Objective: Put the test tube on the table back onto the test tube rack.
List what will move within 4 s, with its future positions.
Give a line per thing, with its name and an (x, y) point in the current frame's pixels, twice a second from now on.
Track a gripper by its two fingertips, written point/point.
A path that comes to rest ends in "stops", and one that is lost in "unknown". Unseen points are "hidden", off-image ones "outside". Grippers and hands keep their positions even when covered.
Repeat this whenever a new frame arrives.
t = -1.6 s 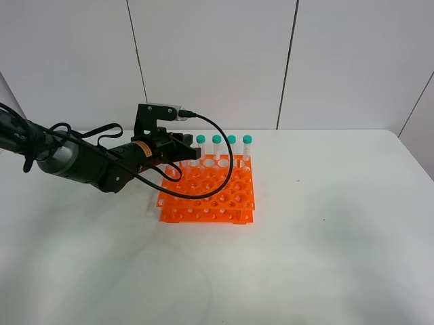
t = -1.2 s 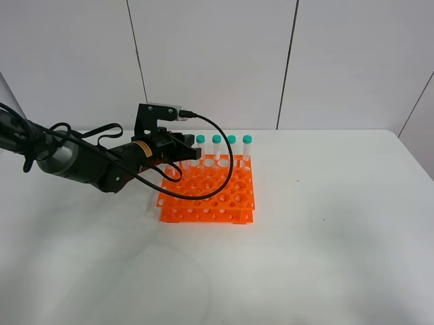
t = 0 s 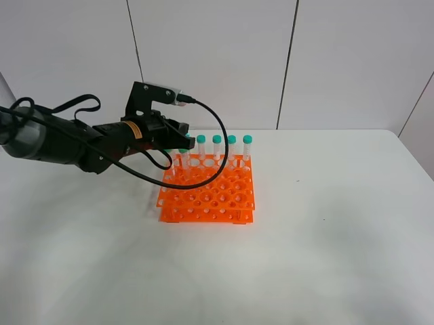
black robot gripper: (193, 144)/(187, 129) (151, 153)/(152, 141) (100, 174)/(109, 165) (95, 178)/(91, 164) outside outside outside outside outside

